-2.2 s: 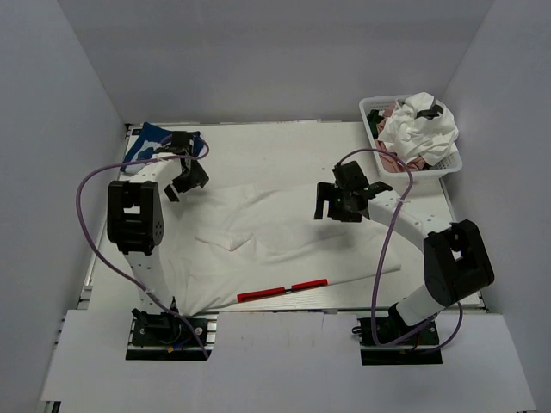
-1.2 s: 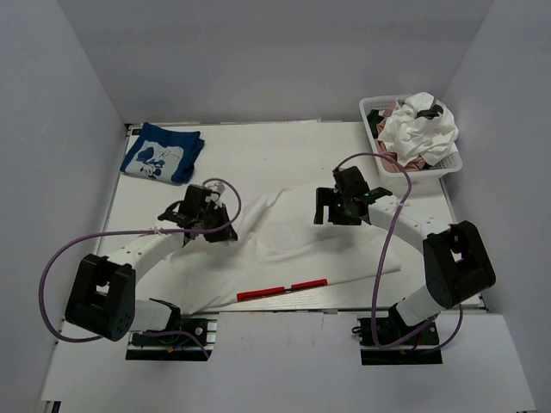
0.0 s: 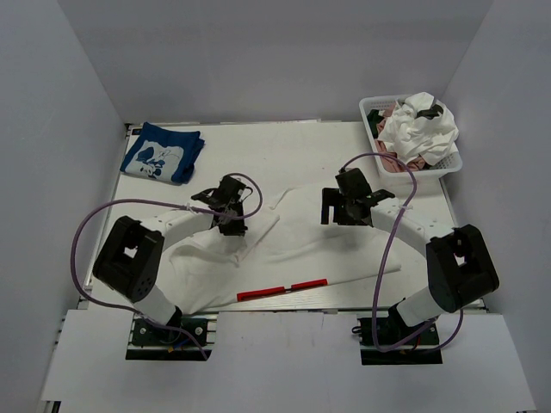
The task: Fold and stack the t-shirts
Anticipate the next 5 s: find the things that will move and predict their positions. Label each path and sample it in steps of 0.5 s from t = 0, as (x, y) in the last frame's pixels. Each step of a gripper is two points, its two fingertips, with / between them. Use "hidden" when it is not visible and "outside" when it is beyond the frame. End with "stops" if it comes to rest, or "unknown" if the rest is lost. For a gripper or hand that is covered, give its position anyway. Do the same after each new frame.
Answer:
white t-shirt with red Coca-Cola print: (281, 246) (281, 246) (281, 246) (281, 246) (281, 246) (279, 243) (276, 239) (276, 231) stops
robot's left gripper: (240, 233)/(244, 233) (241, 223)/(241, 223) (223, 165)/(223, 165) (219, 204)/(245, 204) (231, 237)/(239, 235) (233, 228)/(233, 228) (222, 162)/(222, 162) (195, 165)/(220, 167) (204, 174)/(230, 171) (220, 152)/(242, 157) (232, 158)/(242, 162)
robot's right gripper: (324, 220)/(349, 221) (326, 220)/(352, 221) (331, 222)/(356, 223) (333, 225)/(359, 226) (333, 228)/(359, 228) (333, 228)/(359, 228) (334, 221)/(360, 221) (337, 218)/(363, 219) (333, 209)/(359, 213) (334, 184)/(359, 188) (339, 184)/(365, 187)

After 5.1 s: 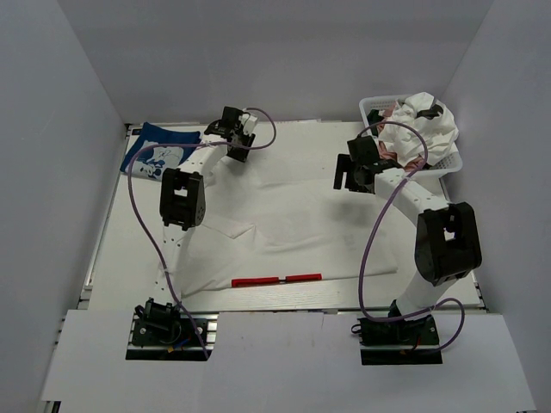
white t-shirt with red Coca-Cola print: (276, 227) (277, 225) (277, 223) (277, 223) (277, 223) (277, 223) (277, 223) (277, 225) (281, 235) (286, 244) (285, 246)
robot's left gripper: (237, 156)/(246, 160) (257, 151)/(271, 160) (229, 136)/(252, 139) (219, 141)/(242, 139) (229, 145)/(229, 145) (228, 149)/(228, 149) (228, 151)/(228, 151) (224, 153)/(224, 153) (216, 192)/(216, 192) (212, 243)/(212, 243) (204, 273)/(222, 256)
robot's right gripper: (341, 186)/(366, 189) (341, 187)/(367, 189) (340, 184)/(365, 187) (340, 185)/(366, 189) (341, 172)/(366, 179) (337, 170)/(358, 179) (343, 175)/(357, 181) (352, 184)/(352, 184) (356, 197)/(356, 197) (364, 213)/(364, 213) (360, 218)/(382, 228)

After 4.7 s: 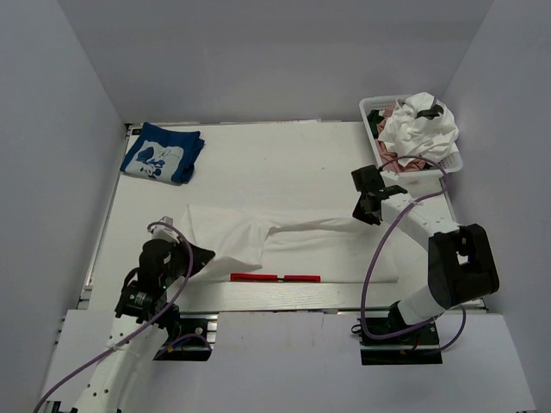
white t-shirt with red Coca-Cola print: (287, 245) (284, 247) (284, 247) (284, 245) (285, 237) (286, 225) (281, 217) (276, 213) stops
robot's left gripper: (213, 253)/(213, 253) (203, 257)/(222, 243) (218, 246)/(237, 233) (219, 239)/(238, 224) (221, 223)/(240, 208) (238, 173)/(258, 163) (284, 146)/(301, 141) (273, 142)/(291, 135) (239, 190)/(263, 184) (225, 289)/(244, 281) (238, 295)/(239, 295)
robot's right gripper: (365, 218)/(365, 218) (362, 220)/(386, 230) (353, 211)/(378, 216) (390, 230)/(414, 241) (349, 213)/(371, 222) (323, 228)/(345, 230) (276, 286)/(295, 273) (272, 289)/(291, 272) (300, 289)/(323, 281) (305, 304)/(327, 298) (306, 296)/(315, 295)

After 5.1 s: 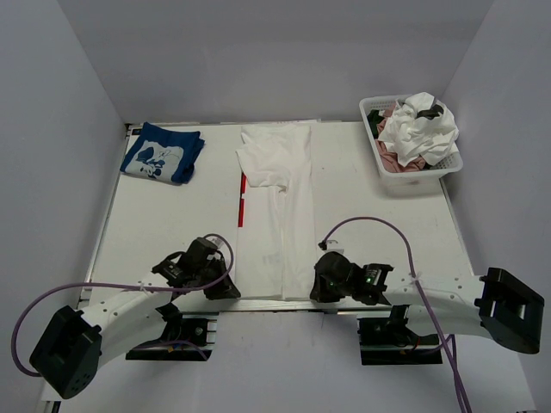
white t-shirt with red Coca-Cola print: (275, 213) (275, 199) (275, 185) (275, 180) (275, 178) (275, 178) (277, 177) (274, 199) (270, 191) (271, 181) (273, 176)
robot's left gripper: (239, 295)/(239, 295) (247, 263)/(247, 263) (247, 208)/(247, 208) (242, 185)/(245, 183) (225, 193)/(249, 185) (229, 229)/(246, 223) (243, 224)/(243, 224) (238, 240)/(238, 240) (234, 200)/(234, 200) (234, 157)/(234, 157) (234, 148)/(255, 138)
robot's right gripper: (311, 295)/(312, 295) (308, 268)/(308, 268) (313, 213)/(313, 213) (305, 186)/(313, 187) (293, 197)/(317, 198) (302, 227)/(323, 231) (308, 227)/(308, 227) (313, 248)/(313, 248) (304, 204)/(304, 204) (308, 164)/(308, 164) (302, 144)/(321, 151)

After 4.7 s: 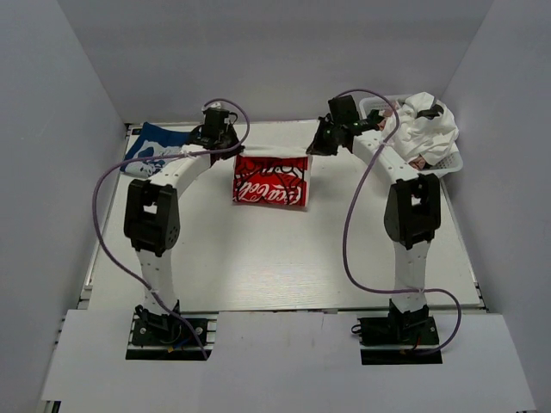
white t-shirt with red Coca-Cola print: (272, 176) (273, 176) (273, 177) (273, 197) (273, 225) (273, 226) (272, 225) (255, 213) (218, 175) (186, 150) (175, 153)
robot's left gripper: (239, 149)/(239, 149) (231, 156)/(252, 146) (243, 162)/(263, 153) (250, 199)/(269, 190) (234, 220)/(258, 214) (232, 224)/(256, 222) (252, 218)/(253, 218) (228, 195)/(229, 195) (193, 145)/(194, 145) (168, 120)/(169, 120) (146, 133)/(147, 133)
robot's right gripper: (309, 152)/(309, 152) (305, 150)/(325, 156) (281, 171)/(299, 174) (281, 206)/(299, 206) (285, 230)/(306, 227) (297, 234)/(320, 232) (311, 220)/(335, 218) (321, 219)/(347, 217) (322, 217)/(348, 216) (319, 219)/(345, 218) (314, 214)/(340, 213)

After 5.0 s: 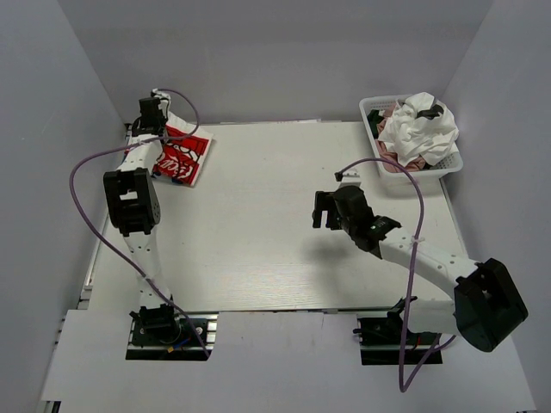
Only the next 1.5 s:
white t-shirt with red Coca-Cola print: (174, 153) (165, 152) (164, 152) (161, 151)
robot's left gripper: (145, 135)/(146, 135) (118, 143)/(141, 143) (127, 145)/(152, 139) (197, 200)/(220, 193)

